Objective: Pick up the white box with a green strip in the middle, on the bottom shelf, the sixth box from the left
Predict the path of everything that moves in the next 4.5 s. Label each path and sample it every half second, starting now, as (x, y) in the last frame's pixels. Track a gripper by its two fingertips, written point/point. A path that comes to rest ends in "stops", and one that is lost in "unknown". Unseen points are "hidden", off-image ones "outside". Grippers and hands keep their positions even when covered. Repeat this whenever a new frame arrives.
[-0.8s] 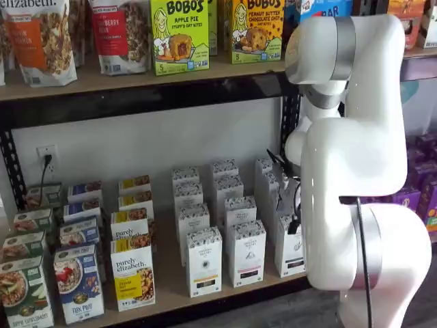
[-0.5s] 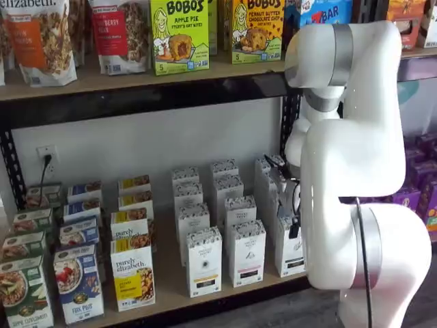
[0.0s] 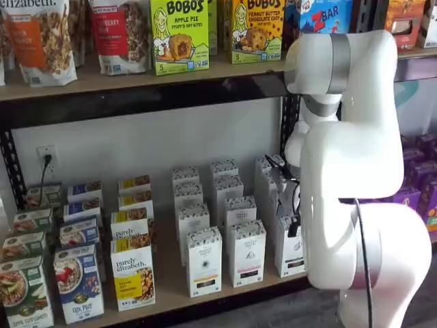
robot gripper: (292, 236)/(299, 230) (291, 235)/(299, 229) (293, 239)/(299, 233) (292, 243)/(300, 236) (292, 243)/(298, 236) (292, 243)/(298, 237) (292, 243)/(299, 237) (293, 243)/(299, 237) (293, 246)/(299, 240) (293, 242)/(300, 236)

